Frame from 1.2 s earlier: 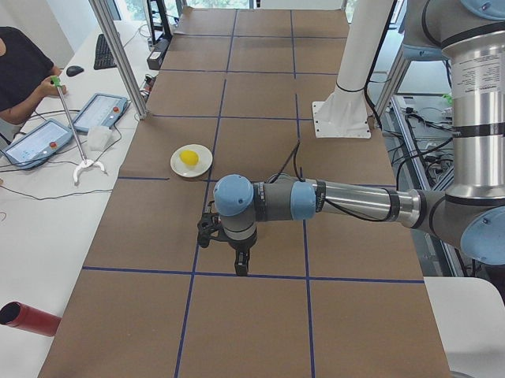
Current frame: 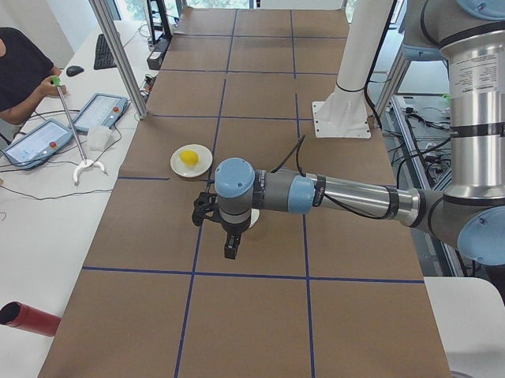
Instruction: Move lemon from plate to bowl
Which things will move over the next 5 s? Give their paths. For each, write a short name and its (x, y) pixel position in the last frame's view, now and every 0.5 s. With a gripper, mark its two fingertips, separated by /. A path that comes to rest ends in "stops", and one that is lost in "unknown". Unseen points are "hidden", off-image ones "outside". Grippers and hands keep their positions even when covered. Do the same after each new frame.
yellow lemon: (189, 158) (189, 158) (189, 158) (189, 158) (189, 158) (189, 158) (190, 155) (204, 164) (230, 187) (239, 201) (244, 209)
black robot gripper: (230, 258)/(233, 250) (208, 200)/(211, 192) (195, 174)/(199, 167) (186, 166)/(191, 160) (179, 160)/(186, 154) (180, 163)/(187, 156) (181, 160)/(188, 153) (195, 169)/(201, 162) (222, 193)/(228, 185) (230, 207)/(236, 199) (235, 216)/(240, 208)

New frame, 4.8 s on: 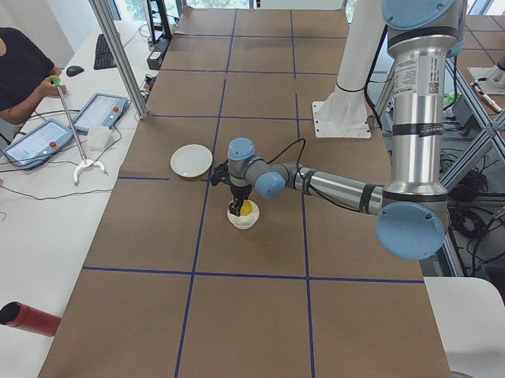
yellow lemon: (244, 208) (245, 211) (245, 214) (246, 217) (246, 218) hidden hidden hidden hidden hidden hidden
black robot gripper: (234, 214)/(240, 206) (235, 217)/(241, 209) (234, 218)/(240, 211) (234, 219)/(239, 212) (227, 240)/(231, 233) (228, 262)/(232, 255) (229, 284)/(233, 276) (228, 292)/(231, 285) (227, 291)/(230, 283) (226, 288)/(229, 280) (226, 284)/(229, 276)

